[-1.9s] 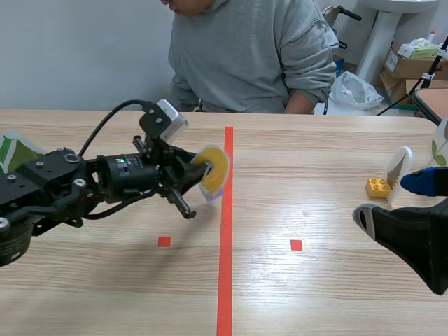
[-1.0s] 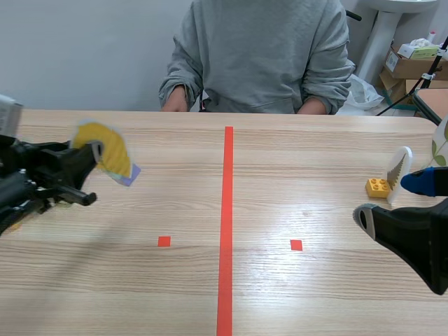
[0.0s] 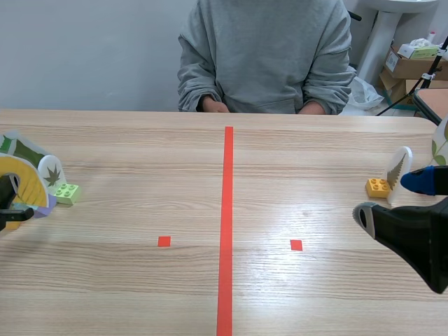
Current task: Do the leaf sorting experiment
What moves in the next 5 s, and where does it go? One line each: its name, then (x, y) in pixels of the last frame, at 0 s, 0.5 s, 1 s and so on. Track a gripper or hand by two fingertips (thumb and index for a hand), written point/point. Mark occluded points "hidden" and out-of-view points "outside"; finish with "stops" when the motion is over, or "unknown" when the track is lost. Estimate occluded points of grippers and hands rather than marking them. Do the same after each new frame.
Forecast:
yellow leaf card on purple block: (25, 184) (27, 192) (35, 197) stops
green compound leaf card on yellow block: hidden hidden hidden hidden hidden hidden hidden (224, 101) (212, 71) (218, 117) (221, 149)
hand on the left: (228, 113)/(223, 120) (228, 115)/(223, 122) (225, 116)/(221, 123) (225, 116)/(221, 123) (225, 116)/(221, 123) (225, 116)/(221, 123) (225, 116)/(221, 123) outside (212, 97)/(212, 105) (217, 148)/(210, 154) (222, 180)/(210, 186)
robot's left gripper: (13, 177)/(13, 177) (20, 184)/(20, 184) (34, 190)/(34, 190) (22, 191)/(46, 190) (15, 174)/(53, 176) (8, 115)/(53, 127) (38, 128)/(84, 152) (65, 161)/(105, 196) (66, 168)/(106, 205) stops

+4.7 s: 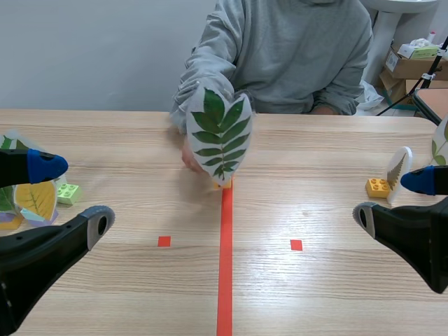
green compound leaf card on yellow block: (220, 136) (222, 157) (223, 170) stops
hand on the left: (218, 168)/(209, 174) (224, 189)/(211, 194) (204, 185)/(192, 190) (148, 144)/(143, 151) (92, 103)/(94, 112) (66, 92)/(71, 101) outside outside outside outside outside
hand on the right: outside outside outside outside (187, 27)/(181, 36) (204, 20)/(196, 28) (234, 38)/(221, 47) (250, 72)/(238, 83) (226, 104)/(221, 114) (210, 113)/(203, 122) outside
robot's right gripper: (352, 206)/(397, 179) (352, 206)/(397, 179) (352, 206)/(397, 179) (352, 206)/(397, 179) (352, 207)/(397, 179) (355, 203)/(401, 174) (334, 193)/(371, 166) (276, 187)/(304, 153) (212, 192)/(240, 155) (201, 200)/(223, 170) (210, 186)/(214, 180)

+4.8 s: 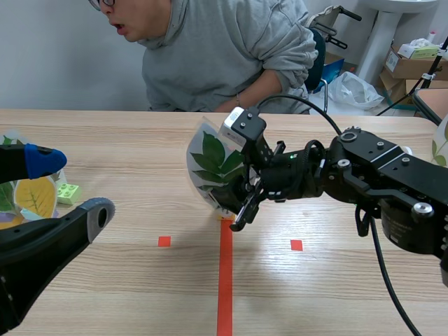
green compound leaf card on yellow block: (221, 171) (222, 170) (223, 169) (301, 165) (379, 162) (429, 183) (447, 210) (447, 216) stops
robot's left gripper: (66, 162)/(106, 198) (66, 162)/(106, 198) (66, 162)/(106, 198) (65, 157)/(105, 193) (65, 157)/(105, 193) (65, 157)/(105, 192) (65, 150)/(106, 185) stops
robot's right gripper: (206, 190)/(217, 176) (211, 183)/(212, 182) (214, 180)/(215, 179) (272, 142)/(272, 142) (360, 155)/(360, 155) (440, 180)/(440, 180) outside outside (447, 196)/outside (426, 191)/outside outside

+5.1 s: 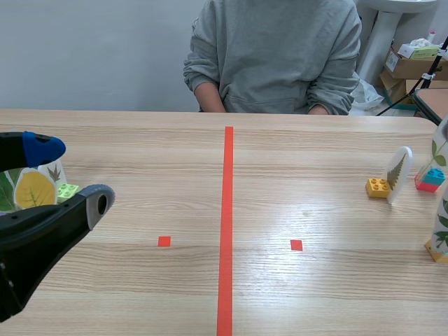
white card with small round leaf: hidden hidden hidden (231, 106) (221, 203) (225, 210) stops
hand on the left: outside outside (238, 110)/(233, 118) (233, 104)/(224, 112) (238, 198)/(210, 197) (244, 205)/(212, 200) (251, 204)/(211, 195) outside outside outside outside
robot's left gripper: (65, 150)/(106, 185) (65, 150)/(106, 185) (65, 150)/(106, 185) (65, 150)/(106, 185) (65, 150)/(106, 185) (65, 150)/(106, 185) (65, 150)/(106, 185) (65, 150)/(106, 185) (65, 150)/(106, 185) (65, 150)/(106, 185) (66, 165)/(100, 197)
robot's right gripper: outside (395, 115)/(446, 97) (311, 184)/(350, 156) (296, 212)/(336, 171) (293, 201)/(334, 161) stops

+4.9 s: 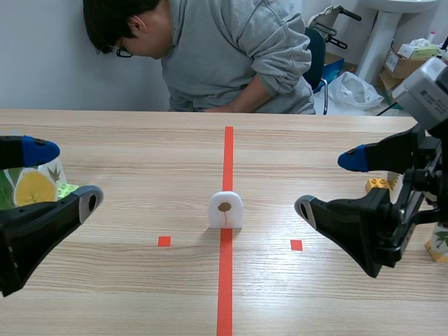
white card with small round leaf: (225, 210) (225, 210) (225, 210) (225, 210) (225, 210) (225, 210) (225, 209) (224, 204) (197, 185) (134, 164) (103, 175)
robot's left gripper: (59, 152)/(96, 186) (105, 183)/(131, 214) (142, 194)/(163, 224) (195, 189)/(218, 216) (212, 195)/(236, 220) (217, 194)/(241, 220) (228, 205)/(230, 207) (230, 204)/(230, 204) (202, 175)/(203, 176) (136, 160)/(136, 160) (101, 168)/(102, 168)

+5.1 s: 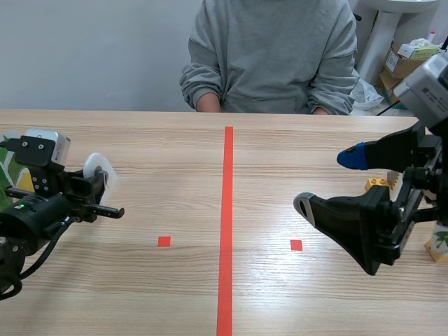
white card with small round leaf: (99, 178) (90, 185) (85, 189) stops
white card with lobed green sprig: hidden hidden hidden hidden hidden hidden (223, 95) (217, 99) (223, 184) (225, 197) (226, 201)
hand on the left: outside outside outside outside outside outside (227, 83)/(212, 97) (230, 96)/(208, 111) (235, 181)/(207, 185) (239, 192)/(209, 196) (238, 191)/(213, 193)
robot's left gripper: (101, 173)/(101, 173) (93, 181)/(93, 181) (88, 185)/(88, 185) (72, 183)/(104, 187) (73, 151)/(110, 157) (61, 114)/(104, 131) (95, 148)/(135, 172) (89, 185)/(127, 211) (78, 178)/(115, 205) stops
robot's right gripper: (292, 198)/(334, 158) (292, 198)/(334, 158) (292, 198)/(334, 158) (292, 198)/(334, 158) (292, 198)/(334, 158) (292, 198)/(334, 158) (292, 198)/(334, 158) (292, 202)/(334, 162) (292, 217)/(334, 176) stops

